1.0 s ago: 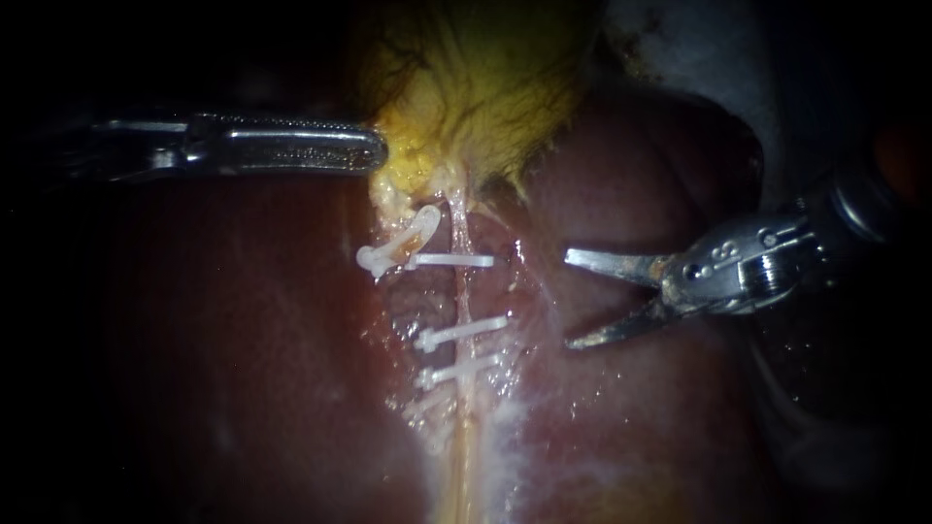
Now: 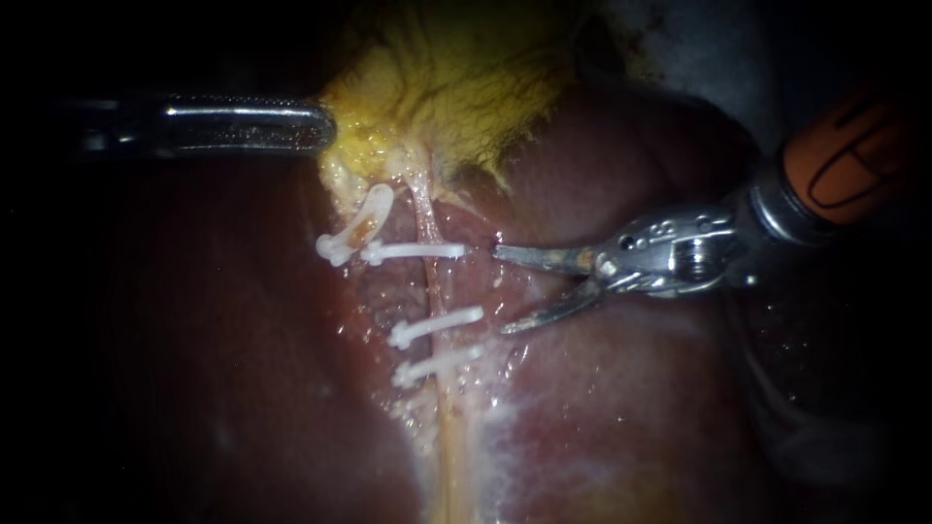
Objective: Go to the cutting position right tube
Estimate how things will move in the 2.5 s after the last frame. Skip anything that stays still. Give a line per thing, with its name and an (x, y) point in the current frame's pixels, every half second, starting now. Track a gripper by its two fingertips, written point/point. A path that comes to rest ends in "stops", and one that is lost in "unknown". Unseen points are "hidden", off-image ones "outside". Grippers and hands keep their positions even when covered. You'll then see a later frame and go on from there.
right gripper: (492, 250)/(501, 330) (444, 255)/(450, 318) (396, 259)/(399, 306) (354, 275)/(381, 328) (336, 300)/(376, 347) (323, 295)/(370, 348)

